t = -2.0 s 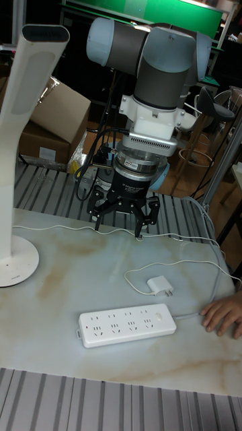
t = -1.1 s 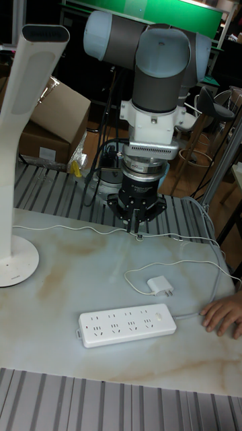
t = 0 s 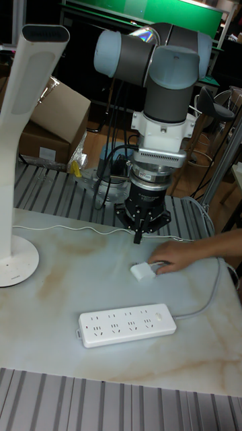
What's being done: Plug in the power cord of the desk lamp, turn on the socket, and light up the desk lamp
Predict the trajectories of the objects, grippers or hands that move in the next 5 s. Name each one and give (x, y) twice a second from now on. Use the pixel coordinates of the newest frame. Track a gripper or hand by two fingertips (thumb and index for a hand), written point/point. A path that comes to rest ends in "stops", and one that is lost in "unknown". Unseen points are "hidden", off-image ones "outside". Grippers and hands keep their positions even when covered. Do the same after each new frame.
white power adapter plug: (143, 272) (159, 289) (153, 290) (143, 278) (141, 276) (133, 278) (128, 279) (128, 279) (144, 278) (143, 279) (117, 283)
black robot gripper: (135, 243)/(138, 244) (134, 246)/(137, 247) (135, 248)/(138, 248) (133, 249)/(136, 250) (130, 241)/(133, 242) (130, 245)/(133, 245) (122, 263)/(125, 263) (117, 272)/(120, 273) (113, 268)/(116, 269) (109, 267)/(113, 267) (106, 270)/(113, 270)
human hand: (157, 273)/(149, 263) (168, 285)/(167, 280) (158, 282)/(158, 277) (157, 278)/(155, 271) (168, 277)/(164, 272) (159, 278)/(159, 272) (154, 282)/(153, 275) (152, 282)/(150, 276) (159, 276)/(158, 271) (151, 272)/(151, 268) (121, 272)/(122, 267)

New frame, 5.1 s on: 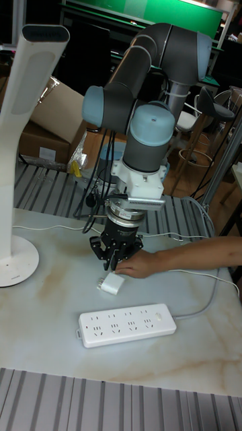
white power adapter plug: (112, 284) (129, 284) (146, 284) (136, 281) (125, 278) (125, 278) (124, 278) (123, 276) (122, 277) (120, 277) (124, 273)
black robot gripper: (106, 270)/(113, 270) (109, 271)/(121, 271) (112, 272)/(130, 271) (120, 274)/(137, 273) (123, 275)/(141, 275) (121, 276)/(138, 277) (118, 276)/(135, 278) (116, 277)/(131, 280) (114, 278)/(128, 281) (113, 280)/(126, 283) (120, 276)/(131, 275)
human hand: (115, 272)/(116, 267) (131, 272)/(130, 269) (146, 273)/(143, 270) (139, 270)/(133, 268) (130, 268)/(123, 266) (130, 268)/(123, 265) (130, 268)/(123, 264) (130, 267)/(122, 263) (132, 265)/(124, 261) (135, 264)/(128, 260) (174, 285)/(165, 281)

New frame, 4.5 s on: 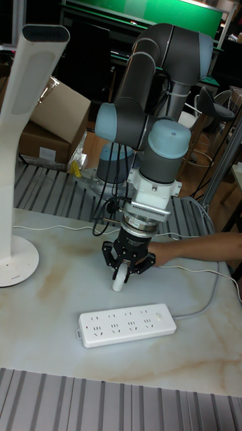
white power adapter plug: (120, 277) (124, 273) (127, 270) (122, 268) (123, 288) (119, 297) (115, 302) (113, 302) (111, 303) stops
black robot gripper: (113, 280)/(126, 283) (120, 276)/(131, 275) (125, 273)/(134, 269) (123, 274)/(127, 267) (129, 293)/(128, 285) (126, 302)/(122, 294) (122, 306)/(117, 298) (120, 306)/(115, 298) (118, 307)/(113, 299) stops
human hand: (135, 264)/(128, 260) (174, 285)/(165, 281) (205, 304)/(195, 299) (210, 311)/(197, 304) (204, 314)/(195, 310) (201, 315)/(194, 313) stops

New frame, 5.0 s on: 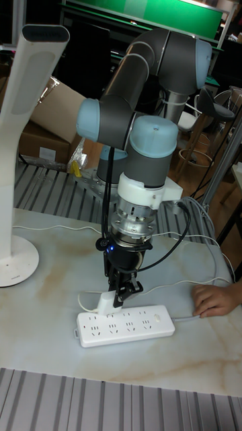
white power adapter plug: (110, 303) (110, 304) (110, 305) (109, 305) (109, 305) (109, 305) (108, 306) (107, 307) (99, 307) (93, 306) (93, 306)
white power strip: (126, 326) (126, 326) (126, 326) (126, 326) (126, 326) (126, 326) (126, 326) (124, 325) (117, 324) (110, 323) (110, 323)
black robot gripper: (118, 306)/(113, 298) (117, 307)/(113, 299) (117, 308)/(113, 301) (116, 309)/(112, 301) (116, 309)/(112, 301) (116, 310)/(113, 301) (115, 311)/(112, 302) (113, 312)/(110, 302) (102, 311)/(98, 293) (96, 306)/(91, 284) (105, 286)/(103, 274)

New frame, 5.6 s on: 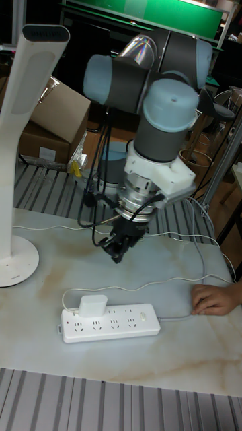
black robot gripper: (116, 263)/(118, 262) (127, 280)/(130, 280) (141, 302)/(144, 302) (147, 312)/(150, 313) (147, 316)/(151, 316) (148, 320)/(151, 320) (145, 318)/(148, 319) (143, 317)/(146, 318) stops

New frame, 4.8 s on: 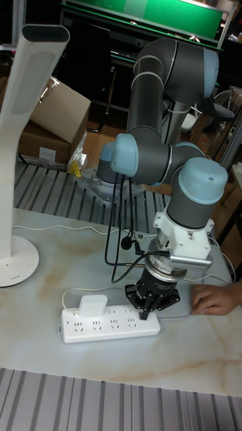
black robot gripper: (142, 319)/(145, 320) (142, 315)/(145, 316) (142, 311)/(145, 311) (141, 307)/(144, 308) (130, 304)/(133, 304) (118, 300)/(121, 301) (95, 290)/(99, 291) (70, 279)/(74, 279) (46, 272)/(50, 273) (25, 268)/(28, 269) (9, 264)/(10, 265)
human hand: (198, 313)/(192, 313) (198, 313)/(192, 313) (198, 313)/(192, 313) (198, 313)/(192, 313) (199, 313)/(192, 313) (200, 313)/(193, 313) (203, 312)/(196, 312) (206, 310)/(201, 311) (210, 312)/(205, 313) (213, 316)/(208, 317) (212, 316)/(207, 318)

